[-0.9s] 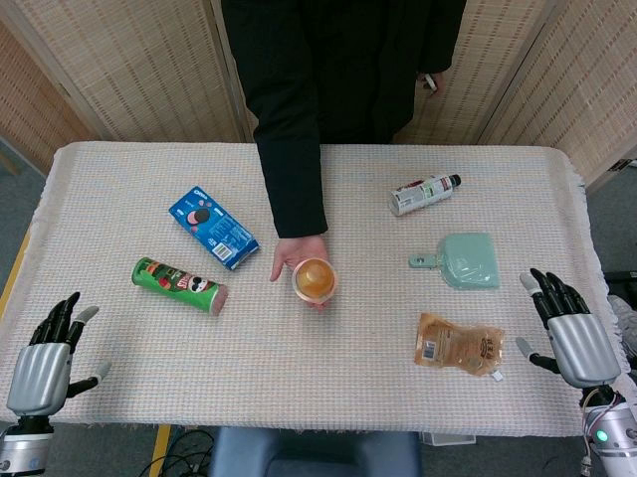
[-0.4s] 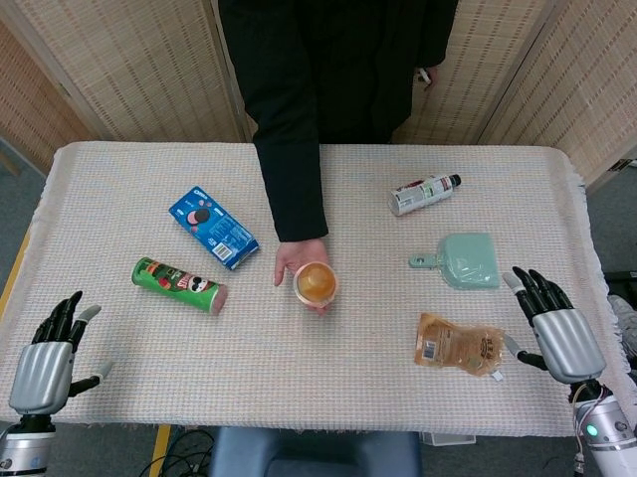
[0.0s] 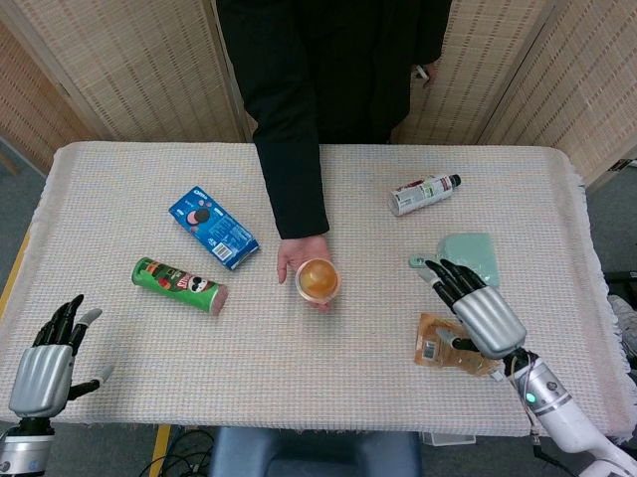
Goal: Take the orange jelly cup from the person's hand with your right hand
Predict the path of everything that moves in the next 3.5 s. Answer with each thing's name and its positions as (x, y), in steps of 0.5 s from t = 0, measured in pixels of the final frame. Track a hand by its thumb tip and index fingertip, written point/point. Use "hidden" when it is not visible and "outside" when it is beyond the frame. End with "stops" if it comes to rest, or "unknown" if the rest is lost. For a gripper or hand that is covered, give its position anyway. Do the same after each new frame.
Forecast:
orange jelly cup: (317, 280) (321, 280) (319, 281) (325, 277) (382, 270) (405, 276) (399, 279) (397, 277)
left robot hand: (112, 367)/(102, 310) (101, 368)/(88, 313) (94, 371)/(80, 316) (93, 372)/(79, 316) (98, 372)/(85, 316) (99, 372)/(86, 317) (106, 370)/(95, 313) (116, 366)/(106, 311)
right robot hand: (438, 330)/(418, 270) (353, 311)/(324, 255) (324, 302)/(302, 260) (328, 296)/(308, 258) (383, 288)/(367, 251) (405, 293)/(391, 254) (431, 294)/(417, 249) (492, 311)/(488, 259)
person's left hand (as seen in image): (281, 283)/(311, 305) (284, 282)/(315, 304) (278, 282)/(313, 306) (274, 280)/(313, 306) (269, 277)/(310, 305) stops

